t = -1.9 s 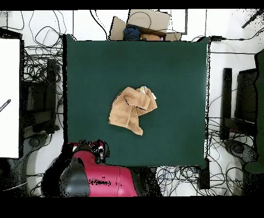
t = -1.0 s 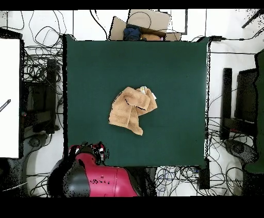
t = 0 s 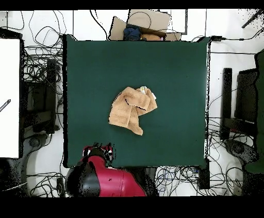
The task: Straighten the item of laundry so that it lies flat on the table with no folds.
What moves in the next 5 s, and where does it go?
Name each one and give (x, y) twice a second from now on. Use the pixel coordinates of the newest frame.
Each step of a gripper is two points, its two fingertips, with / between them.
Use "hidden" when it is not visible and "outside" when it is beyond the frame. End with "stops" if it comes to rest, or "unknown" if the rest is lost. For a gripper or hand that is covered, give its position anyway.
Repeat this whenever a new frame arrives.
gripper: (99, 143)/(108, 142) (105, 142)/(113, 142) (106, 144)/(114, 144) (107, 145)/(115, 144) (112, 145)/(120, 145) (117, 141)/(125, 141) (120, 137)/(128, 137) (124, 132)/(131, 132) (128, 128)/(136, 128) (131, 126)/(139, 126) (134, 123)/(142, 124)

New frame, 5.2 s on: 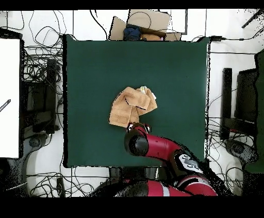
gripper: (135, 123)/(142, 123) (135, 121)/(143, 122) (135, 120)/(143, 121) (136, 118)/(144, 119) (135, 116)/(142, 117) (134, 114)/(142, 114) (134, 112)/(142, 112) stops

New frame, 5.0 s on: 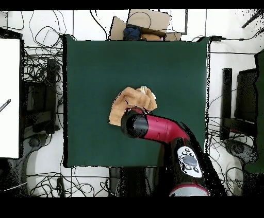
gripper: (134, 110)/(142, 111) (134, 107)/(143, 107) (129, 104)/(138, 105) (128, 101)/(136, 103) (129, 98)/(137, 100) (126, 96)/(134, 98) (130, 93)/(138, 96) (135, 97)/(142, 100) (134, 99)/(141, 102) (131, 99)/(139, 102) (128, 99)/(136, 101)

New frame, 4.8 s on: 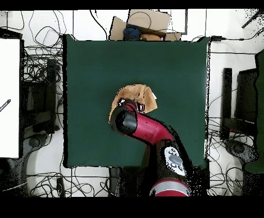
gripper: (128, 99)/(136, 101) (131, 101)/(139, 103) (132, 101)/(140, 104) (133, 98)/(141, 100) (134, 93)/(142, 96) (135, 91)/(143, 93) (134, 89)/(142, 91) (132, 90)/(141, 92) (137, 91)/(137, 91) stops

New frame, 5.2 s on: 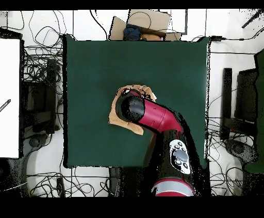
gripper: (136, 93)/(136, 93) (136, 93)/(136, 93) (136, 93)/(136, 93) (135, 92)/(135, 92) (133, 92)/(133, 92) (130, 93)/(130, 93) (131, 95)/(131, 95) (131, 94)/(131, 94) (131, 95)/(131, 95) (129, 99)/(129, 99) (128, 102)/(128, 102)

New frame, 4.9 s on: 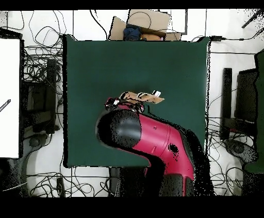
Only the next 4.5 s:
tan towel: (134, 108) (130, 114) (125, 123) (126, 124) (129, 121) (130, 118) (131, 113) (127, 104) (128, 102) (122, 98)
gripper: (128, 102)/(128, 102) (123, 111)/(123, 111) (117, 137)/(117, 137) (122, 138)/(122, 138) (123, 137)/(123, 137) (123, 135)/(123, 135) (123, 128)/(123, 128) (121, 117)/(121, 117) (120, 114)/(120, 114) (115, 112)/(115, 112)

